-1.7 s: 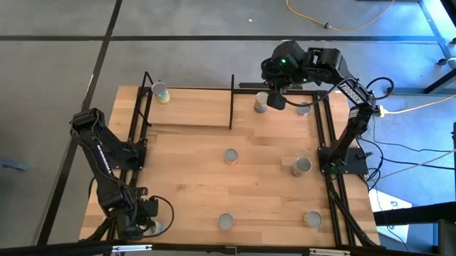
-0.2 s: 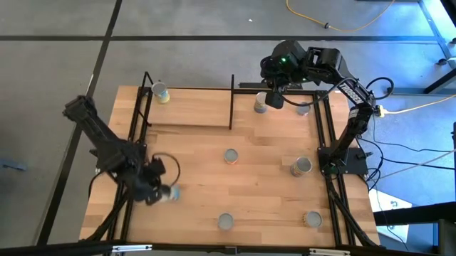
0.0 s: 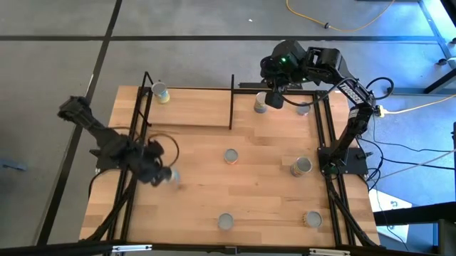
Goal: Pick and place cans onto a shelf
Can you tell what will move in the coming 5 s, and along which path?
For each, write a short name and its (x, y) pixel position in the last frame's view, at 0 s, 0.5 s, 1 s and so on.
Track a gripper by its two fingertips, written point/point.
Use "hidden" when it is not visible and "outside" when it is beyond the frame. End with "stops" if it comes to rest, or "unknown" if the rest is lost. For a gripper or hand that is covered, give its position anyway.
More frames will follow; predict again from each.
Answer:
can with blue and yellow label: (170, 178) (169, 149) hidden (161, 112) stops
robot's left gripper: (159, 168)/(159, 168) (161, 142)/(161, 142) (160, 121)/(160, 121) (153, 111)/(153, 111) (156, 109)/(156, 109) (157, 110)/(157, 110) (157, 111)/(157, 111) stops

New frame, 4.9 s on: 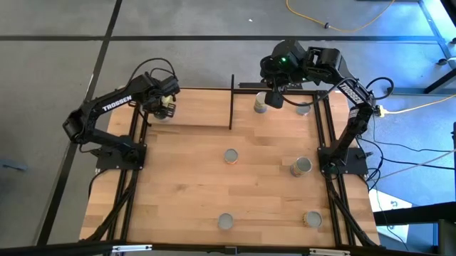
robot's left gripper: (154, 111)/(154, 111) (153, 110)/(154, 111) (153, 107)/(154, 108) (165, 116)/(165, 116) (160, 123)/(160, 123) (159, 116)/(159, 116) (161, 119)/(161, 119) (163, 119)/(163, 119) (161, 116)/(161, 116) (172, 116)/(172, 116) (180, 119)/(180, 119)
robot's right gripper: (262, 82)/(262, 82) (262, 82)/(262, 82) (262, 82)/(262, 82) (262, 82)/(262, 82) (262, 82)/(262, 82) (262, 82)/(262, 82) (262, 82)/(262, 82) (262, 82)/(262, 82) (262, 82)/(262, 82) (266, 83)/(266, 83) (275, 78)/(275, 77)

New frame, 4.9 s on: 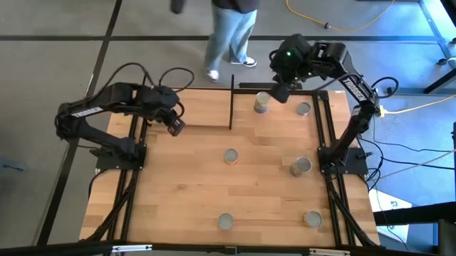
robot's left gripper: (179, 117)/(179, 117) (180, 126)/(180, 126) (177, 132)/(177, 132) (172, 131)/(172, 131) stops
robot's right gripper: (274, 80)/(274, 79) (273, 76)/(276, 73) (263, 84)/(265, 81) (266, 98)/(267, 94) (262, 105)/(262, 102) stops

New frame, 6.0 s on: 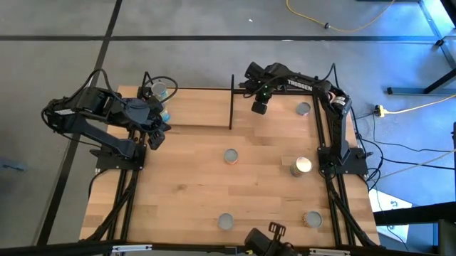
robot's right gripper: (261, 102)/(261, 102) (259, 98)/(259, 98) (262, 86)/(262, 86) (261, 81)/(261, 81) (248, 102)/(248, 102) (234, 132)/(234, 132) (214, 157)/(214, 157) (211, 167)/(211, 167) (215, 169)/(215, 169) (215, 169)/(215, 168) (214, 172)/(213, 169)

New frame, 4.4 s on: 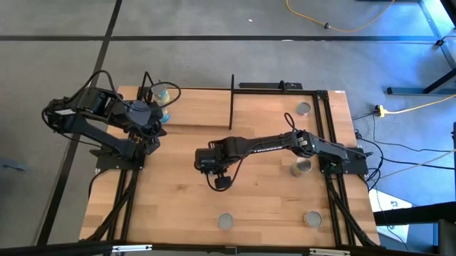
robot's left gripper: (167, 134)/(167, 134) (167, 134)/(167, 134) (166, 136)/(166, 138) (185, 141)/(184, 144) (203, 163)/(201, 165) (214, 173)/(212, 176) (216, 165)/(216, 168) (214, 170)/(214, 172) (212, 169)/(211, 172) (212, 169)/(212, 170) (217, 164)/(217, 164)
robot's right gripper: (215, 169)/(215, 168) (215, 172)/(214, 169) (215, 160)/(215, 156) (238, 139)/(238, 135) (269, 125)/(269, 120) (282, 121)/(281, 116) stops

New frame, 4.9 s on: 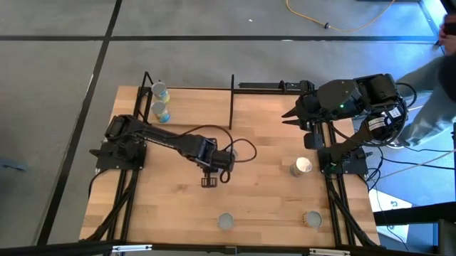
can with purple and cream label: hidden hidden (199, 116) (191, 101) (190, 96) stops
robot's left gripper: (215, 167)/(215, 167) (212, 144)/(212, 144) (204, 115)/(204, 115) (197, 95)/(197, 95) (195, 93)/(195, 93) (192, 92)/(192, 92) (192, 93)/(192, 93) (192, 93)/(193, 94) (200, 97)/(200, 97) (196, 97)/(196, 97) (192, 98)/(192, 98)

